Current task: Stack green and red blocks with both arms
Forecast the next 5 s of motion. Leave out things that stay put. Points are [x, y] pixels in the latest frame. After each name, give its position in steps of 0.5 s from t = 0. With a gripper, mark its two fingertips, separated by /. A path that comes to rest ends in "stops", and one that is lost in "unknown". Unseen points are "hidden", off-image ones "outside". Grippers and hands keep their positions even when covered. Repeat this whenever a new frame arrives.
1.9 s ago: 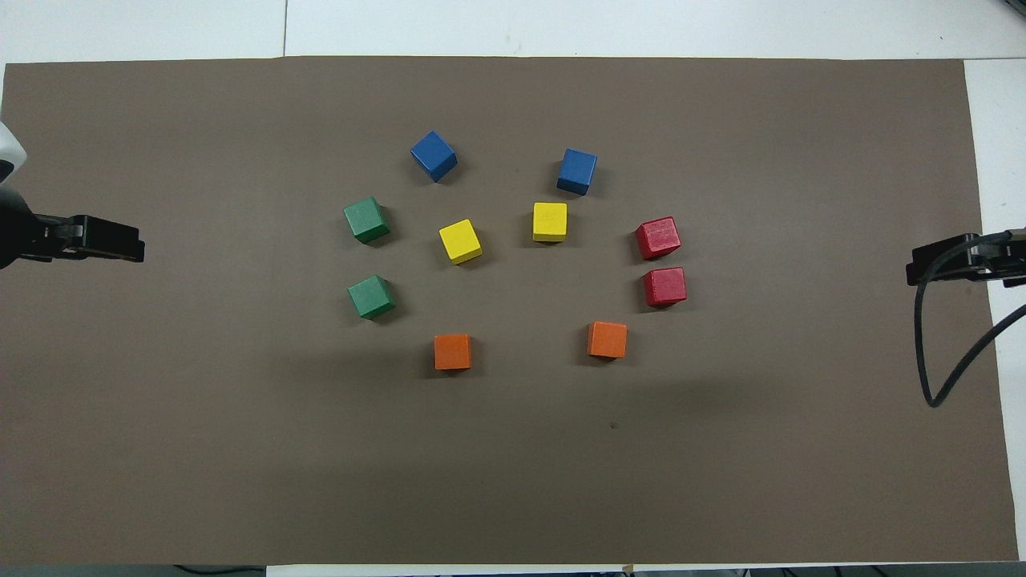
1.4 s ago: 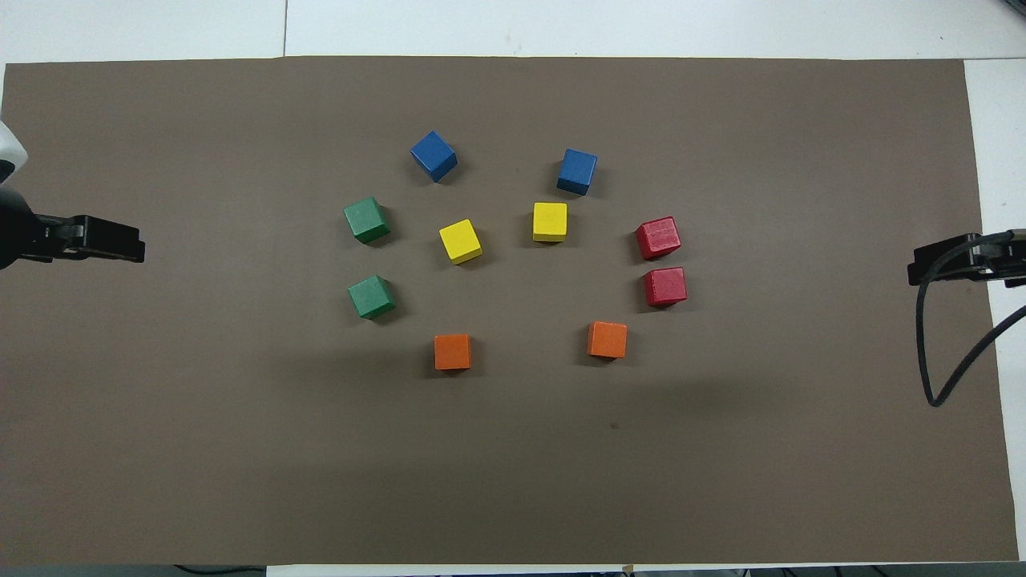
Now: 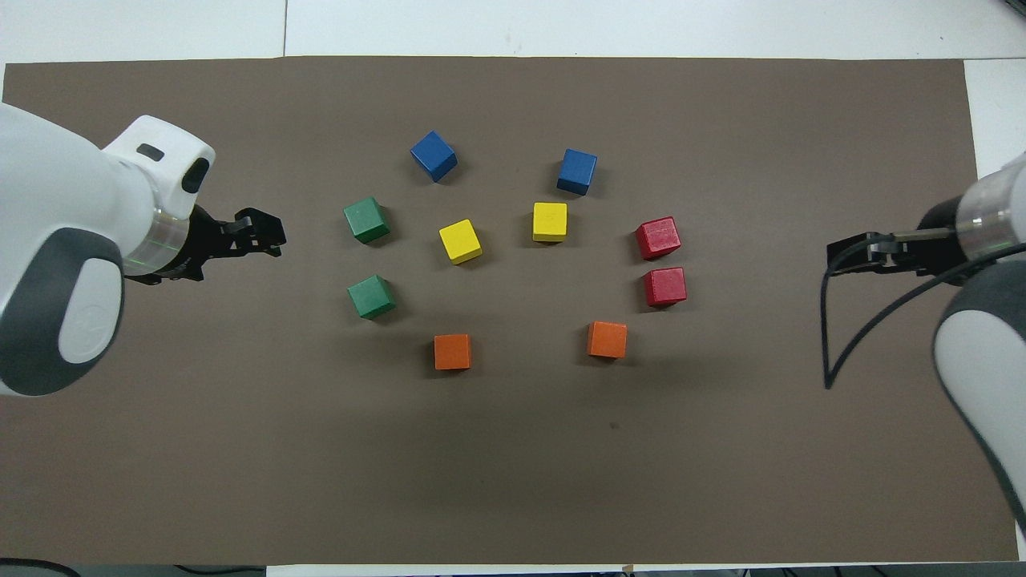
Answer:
green block: [372, 297] [372, 297] [372, 297] [372, 297] [372, 297] [372, 297] [372, 297] [334, 289] [266, 272] [207, 255] [185, 250]
red block: [665, 287] [665, 287] [665, 287] [665, 287] [665, 287] [665, 287] [665, 287] [665, 287] [665, 287] [673, 274] [792, 234]
robot's left gripper: [293, 245]/[225, 270] [352, 255]/[294, 282] [370, 255]/[316, 282] [381, 272]/[328, 295] [394, 278]/[340, 298] [393, 280]/[340, 298] [391, 280]/[344, 297] [359, 282]/[327, 293] [278, 261]/[241, 264] [208, 243]/[172, 242] [205, 241]/[170, 240]
robot's right gripper: [868, 260]/[789, 261] [790, 242]/[719, 245] [745, 253]/[681, 255] [725, 266]/[664, 267] [709, 269]/[649, 268] [701, 274]/[644, 274] [699, 281]/[643, 281] [697, 284]/[642, 284] [688, 289]/[640, 289] [687, 271]/[654, 270] [801, 227]/[765, 226]

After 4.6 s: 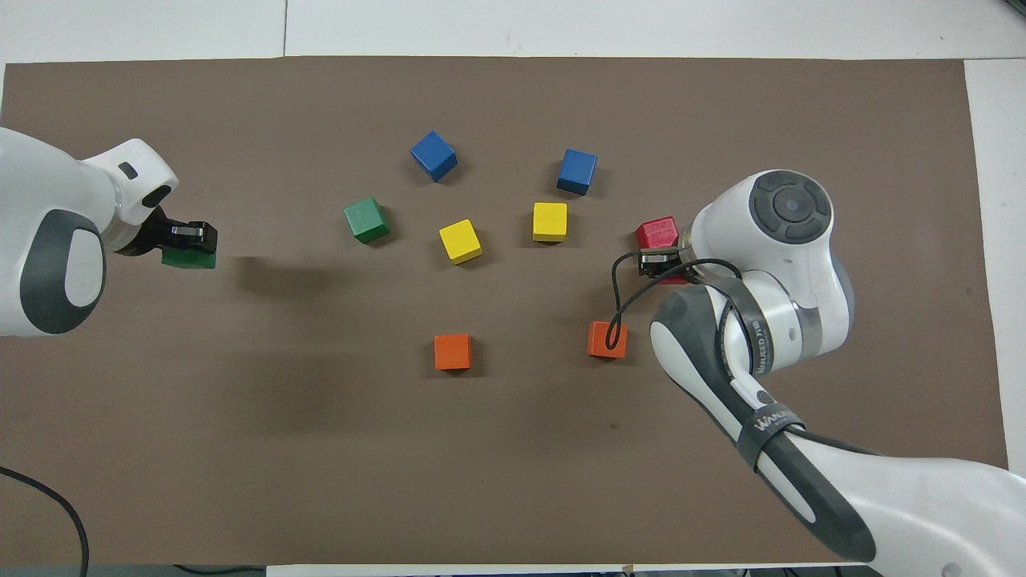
red block: [677, 268] [820, 226] [836, 240] [827, 251] [817, 263] [814, 266] stops
robot's left gripper: [203, 241]/[167, 240] [202, 242]/[167, 242] [202, 245]/[168, 246] [203, 249]/[170, 250] [207, 251]/[174, 253] [213, 247]/[162, 250] [207, 220]/[149, 222] [302, 173]/[244, 192] [386, 164]/[330, 184] [379, 183]/[324, 202] [383, 201]/[330, 218]
robot's right gripper: [697, 262]/[663, 261] [827, 227]/[791, 227] [859, 243]/[825, 247] [837, 257]/[805, 262] [832, 265]/[800, 271] [831, 267]/[799, 273] [830, 269]/[799, 275] [829, 271]/[798, 276] [841, 270]/[795, 277] [869, 239]/[809, 248] [854, 204]/[790, 219]

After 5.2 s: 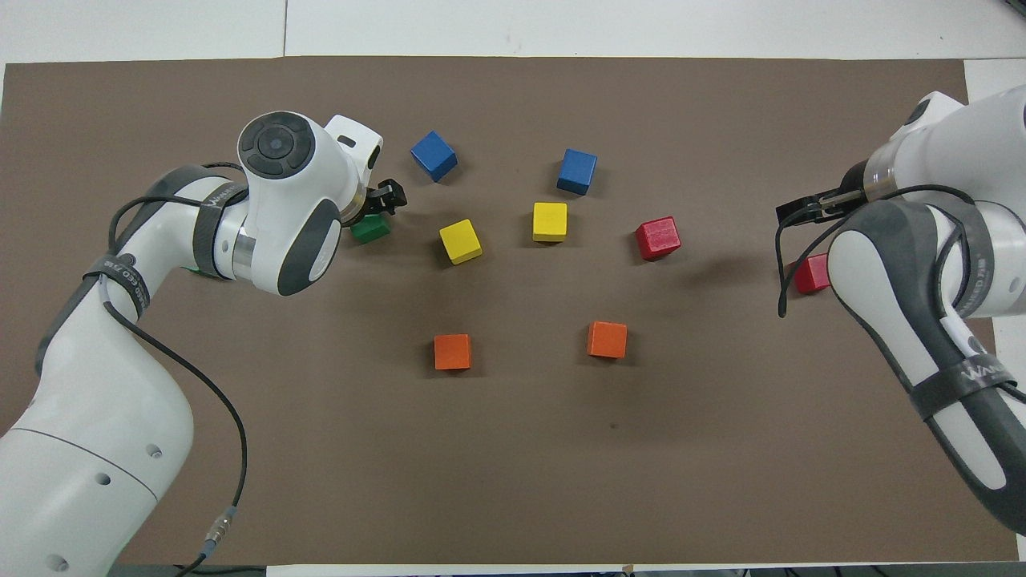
green block: [366, 220] [366, 220] [366, 220] [369, 221] [337, 212] [230, 212] [164, 218] [164, 232] [167, 242] stops
red block: [657, 237] [657, 237] [657, 237] [657, 237] [657, 237] [657, 237] [677, 221] [761, 190] [825, 230] [830, 263] [826, 276]
robot's left gripper: [386, 205]/[332, 222] [388, 200]/[336, 218] [390, 207]/[338, 225] [388, 211]/[348, 226] [333, 205]/[299, 213] [213, 211]/[176, 207] [186, 224]/[152, 216] [182, 242]/[150, 234] [187, 251]/[155, 243] [192, 250]/[161, 242] [183, 248]/[152, 238]
robot's right gripper: [851, 203]/[787, 217] [777, 187]/[713, 199] [708, 184]/[647, 194] [682, 204]/[626, 213] [683, 220]/[629, 229] [679, 225]/[632, 232] [680, 213]/[648, 218] [830, 170]/[792, 176] [854, 222]/[817, 227] [850, 252]/[814, 258] [852, 262]/[818, 270]

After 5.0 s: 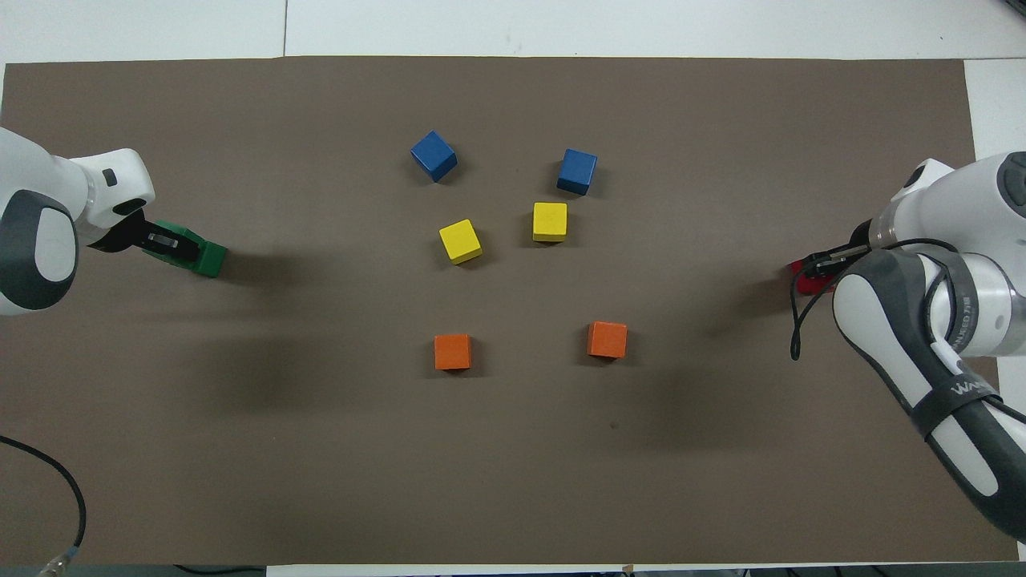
red block: [824, 276] [846, 277] [843, 277] [842, 279] [840, 277] [834, 276] stops
robot's left gripper: [184, 249]/[153, 238] [185, 248]/[154, 238] [189, 251]/[158, 241] [190, 250]/[160, 240] [201, 252]/[152, 235] [198, 242]/[143, 225] [149, 228]/[82, 217] [96, 255]/[19, 245] [116, 247]/[33, 247] [126, 242]/[42, 244] [126, 243]/[42, 246]

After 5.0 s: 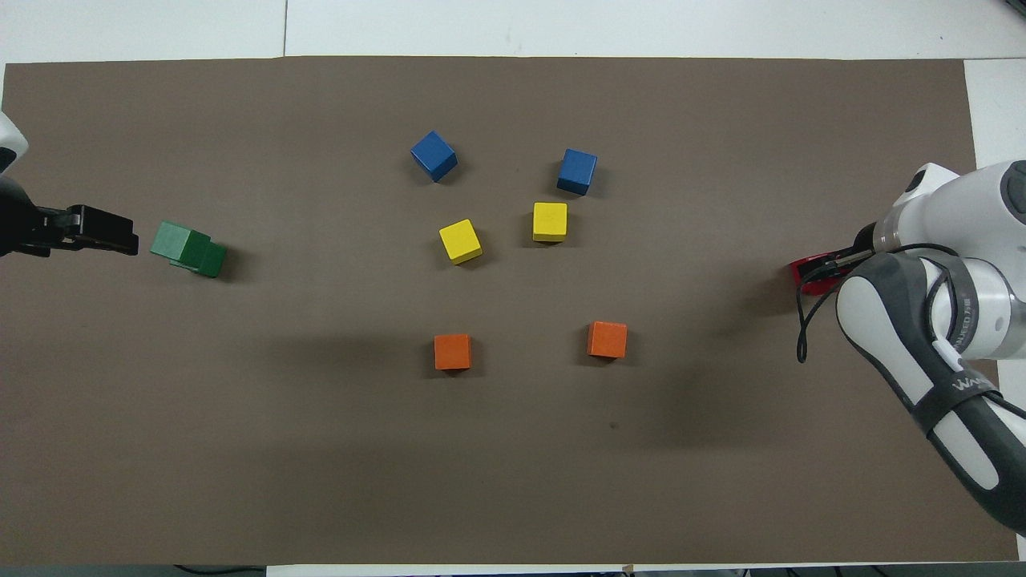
robot's right gripper: [866, 258]/[807, 272] [877, 252]/[818, 265] [886, 228]/[824, 242] [869, 173]/[800, 187] [933, 210]/[853, 225] [966, 233]/[883, 245] [983, 242]/[897, 254] [990, 246]/[904, 257] [1003, 251]/[916, 261] [1024, 274]/[936, 280] outside/[942, 281]

